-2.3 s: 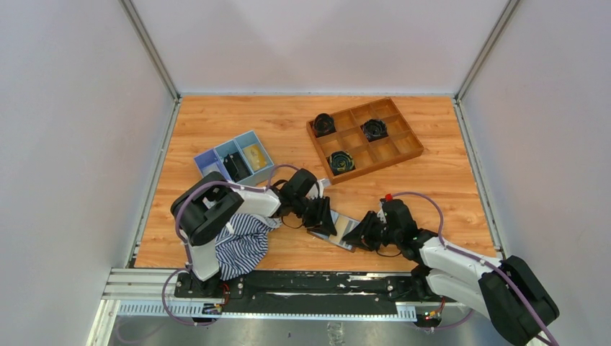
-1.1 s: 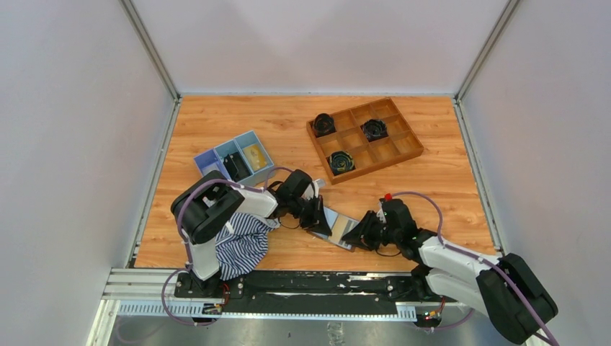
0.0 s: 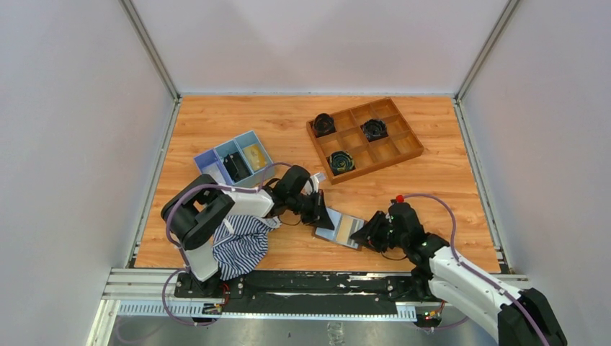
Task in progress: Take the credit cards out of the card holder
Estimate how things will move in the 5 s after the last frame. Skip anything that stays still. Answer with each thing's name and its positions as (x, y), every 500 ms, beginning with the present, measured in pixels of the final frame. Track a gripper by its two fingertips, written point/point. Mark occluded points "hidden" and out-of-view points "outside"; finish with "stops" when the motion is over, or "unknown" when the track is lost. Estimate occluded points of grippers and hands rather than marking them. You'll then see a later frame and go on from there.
yellow credit card: (347, 230) (345, 229) (343, 228) (341, 227) (340, 227) (332, 226) (327, 224) (325, 223) (330, 225) (334, 226) (337, 226)
robot's left gripper: (334, 228)/(334, 228) (332, 230)/(332, 230) (326, 225)/(326, 225) (319, 224)/(319, 224) (321, 225)/(321, 225) (306, 200)/(307, 200) (305, 206)/(308, 206) (310, 217)/(312, 217) stops
robot's right gripper: (352, 236)/(357, 240) (350, 233)/(355, 237) (344, 223)/(349, 226) (346, 228)/(351, 231) (342, 225)/(346, 228) (322, 215)/(327, 218) (322, 211)/(328, 214) (328, 221)/(335, 225) (327, 221)/(331, 224) (331, 224)/(331, 224) (348, 227)/(348, 227)

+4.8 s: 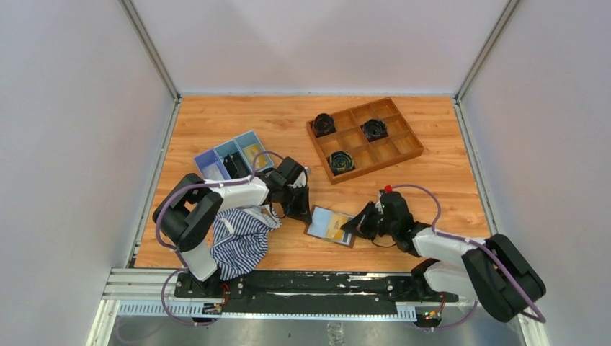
yellow credit card: (337, 227) (336, 221) (336, 215) (335, 209) (331, 204) (306, 180) (263, 149) (257, 156) (256, 157) (255, 157) hidden
robot's left gripper: (310, 221)/(311, 221) (306, 217)/(310, 217) (318, 214)/(330, 213) (325, 213)/(337, 210) (333, 209)/(333, 209) (308, 178)/(308, 178) (264, 152)/(264, 152) (257, 157)/(257, 157) (253, 158)/(257, 156) (259, 143)/(264, 142) (299, 198)/(305, 198)
robot's right gripper: (342, 227)/(342, 227) (353, 224)/(353, 224) (350, 214)/(350, 214) (342, 208)/(342, 208) (340, 208)/(340, 208) (340, 205)/(349, 211) (344, 208)/(354, 215) (346, 210)/(356, 217) (346, 211)/(356, 218) (345, 214)/(356, 221) (340, 222)/(350, 229)

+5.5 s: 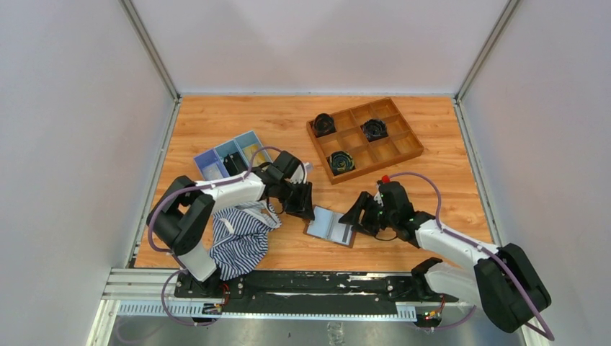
robot's left gripper: (308, 218)/(314, 218) (312, 221)/(318, 221) (316, 224)/(321, 224) (316, 219)/(320, 219) (325, 221)/(335, 221) (318, 220)/(331, 221) (309, 206)/(329, 208) stops

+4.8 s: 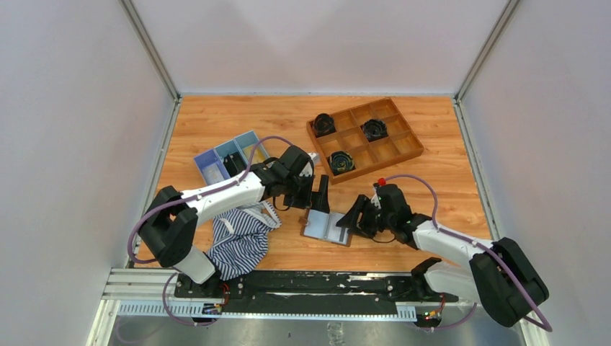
robot's left gripper: (306, 208)/(329, 211) (305, 208)/(329, 211) (305, 209)/(329, 211) (305, 209)/(329, 211) (306, 209)/(329, 212) (306, 209)/(329, 212) (306, 209)/(329, 211) (306, 209)/(329, 211) (311, 216)/(332, 218) (308, 221)/(329, 222) (308, 221)/(330, 222)

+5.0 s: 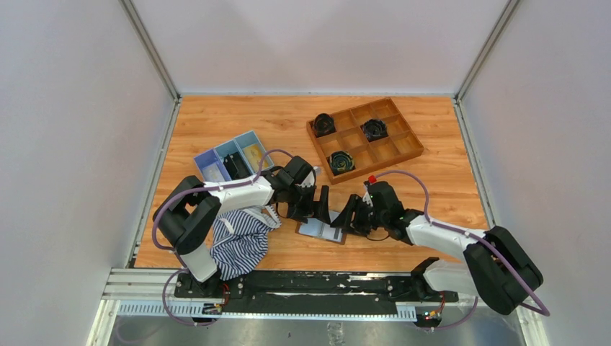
robot's left gripper: (308, 221)/(330, 222) (308, 221)/(330, 222) (308, 221)/(329, 222) (308, 221)/(329, 222) (308, 221)/(329, 222) (308, 221)/(329, 222) (307, 220)/(328, 221) (307, 220)/(329, 221) (308, 220)/(329, 220) (294, 205)/(316, 205) (293, 214)/(314, 214)

